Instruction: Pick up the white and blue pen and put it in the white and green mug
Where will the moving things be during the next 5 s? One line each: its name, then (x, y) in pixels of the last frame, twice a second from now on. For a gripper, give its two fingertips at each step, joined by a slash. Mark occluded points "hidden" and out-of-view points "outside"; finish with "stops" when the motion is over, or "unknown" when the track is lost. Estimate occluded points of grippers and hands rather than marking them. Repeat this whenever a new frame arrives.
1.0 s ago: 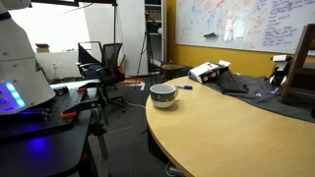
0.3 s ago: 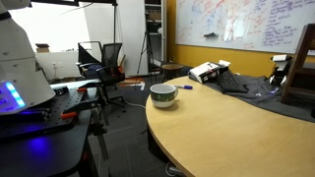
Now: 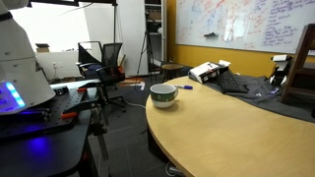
white and blue pen: (183, 87) (183, 87) (183, 87) (183, 87) (183, 87) (183, 87) (183, 87) (184, 87) (188, 84) (190, 79) (186, 77)
gripper: outside (161, 39)/(166, 37) (168, 51)/(172, 48) (168, 52)/(172, 49) (172, 69)/(174, 65) (179, 81)/(181, 76) (183, 85)/(184, 82) (185, 87)/(185, 86) (189, 85)/(190, 84) (194, 80)/(196, 80) (185, 77)/(189, 77)

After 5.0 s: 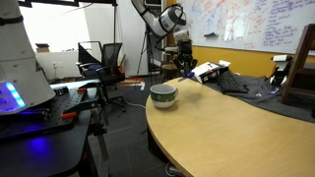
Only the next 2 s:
white and blue pen: (186, 77) (166, 64) (163, 71) (165, 83) (166, 93)
gripper: (185, 77)/(189, 77) (165, 64)/(169, 64) (152, 68)/(156, 70) (156, 80)/(160, 82) (158, 73)/(172, 78)

